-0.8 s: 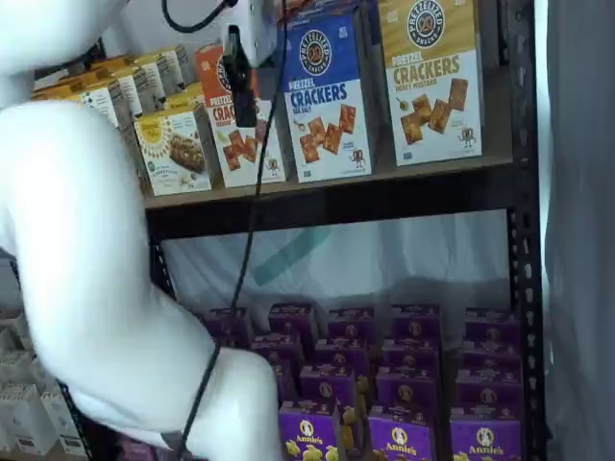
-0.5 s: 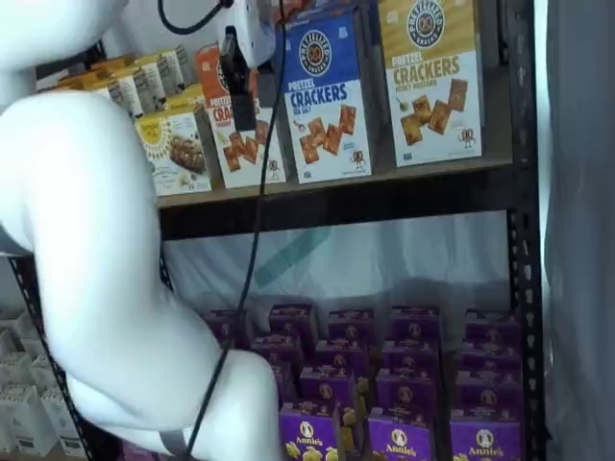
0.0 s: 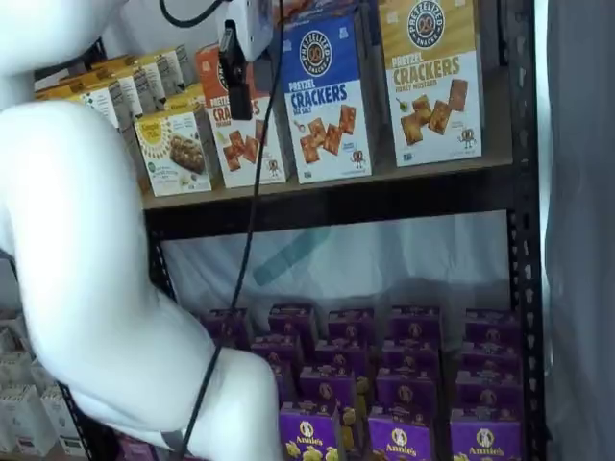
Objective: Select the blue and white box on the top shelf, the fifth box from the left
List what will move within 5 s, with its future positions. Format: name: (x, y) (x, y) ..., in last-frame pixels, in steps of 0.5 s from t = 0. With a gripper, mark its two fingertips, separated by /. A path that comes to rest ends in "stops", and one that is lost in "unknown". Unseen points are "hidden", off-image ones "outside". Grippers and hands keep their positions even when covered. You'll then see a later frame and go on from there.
black two-finger gripper: (241, 118)/(263, 90) (238, 89)/(261, 58) (244, 67)/(267, 32) (252, 50)/(274, 15) (263, 45)/(283, 11) (277, 42)/(295, 10) (286, 45)/(304, 12) (291, 50)/(307, 16) (295, 55)/(311, 22) (299, 59)/(314, 27) (303, 62)/(316, 32)

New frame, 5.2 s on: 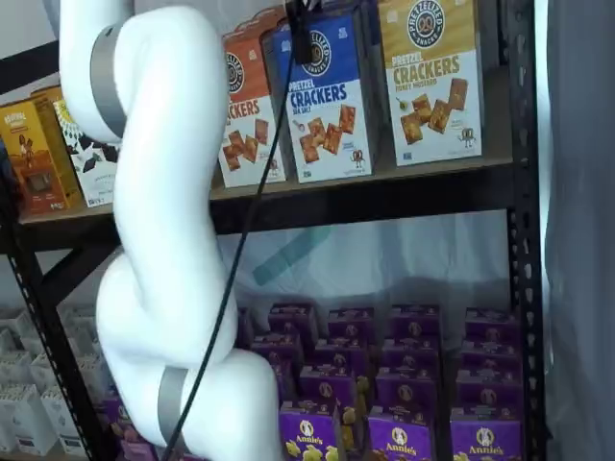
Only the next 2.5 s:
blue and white pretzel cracker box: (325, 95) (324, 95) (324, 95) (323, 95) (319, 98) (307, 105)
black two-finger gripper: (304, 63)/(317, 34) (304, 64)/(315, 37) (304, 64)/(314, 41) (303, 65)/(311, 45) (299, 68)/(307, 49) (283, 72)/(293, 55)

